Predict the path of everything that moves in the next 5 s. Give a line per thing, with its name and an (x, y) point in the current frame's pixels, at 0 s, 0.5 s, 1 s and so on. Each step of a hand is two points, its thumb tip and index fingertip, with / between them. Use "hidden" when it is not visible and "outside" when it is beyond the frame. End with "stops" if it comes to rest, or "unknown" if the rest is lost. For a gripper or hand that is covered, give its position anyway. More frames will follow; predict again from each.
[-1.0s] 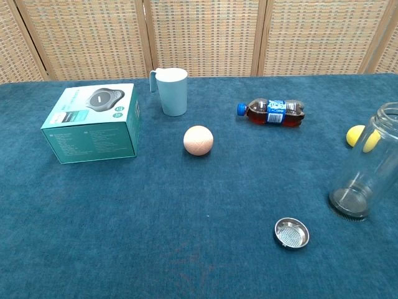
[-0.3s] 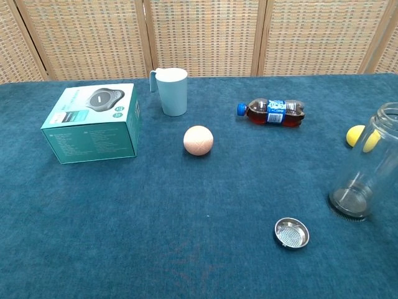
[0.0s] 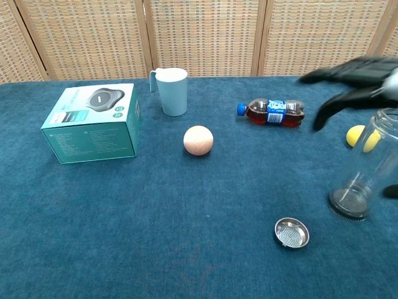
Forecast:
small round metal strainer: (292, 233) (292, 233) (292, 233) (292, 233) (292, 233) (292, 233) (289, 231) (276, 202) (294, 100) (354, 62) hidden
five-fingered robot hand: (384, 192)/(316, 128) (295, 214)/(236, 172) (292, 244)/(257, 212) (301, 246)/(277, 220) (299, 238)/(284, 222) (298, 233)/(292, 224) (291, 229)/(290, 223) (277, 196)/(277, 191) (295, 90)/(298, 83) (355, 50)/(359, 42) outside

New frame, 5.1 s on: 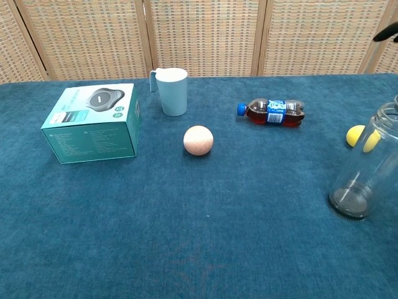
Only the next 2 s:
small round metal strainer: hidden (397, 110) (394, 119) stops

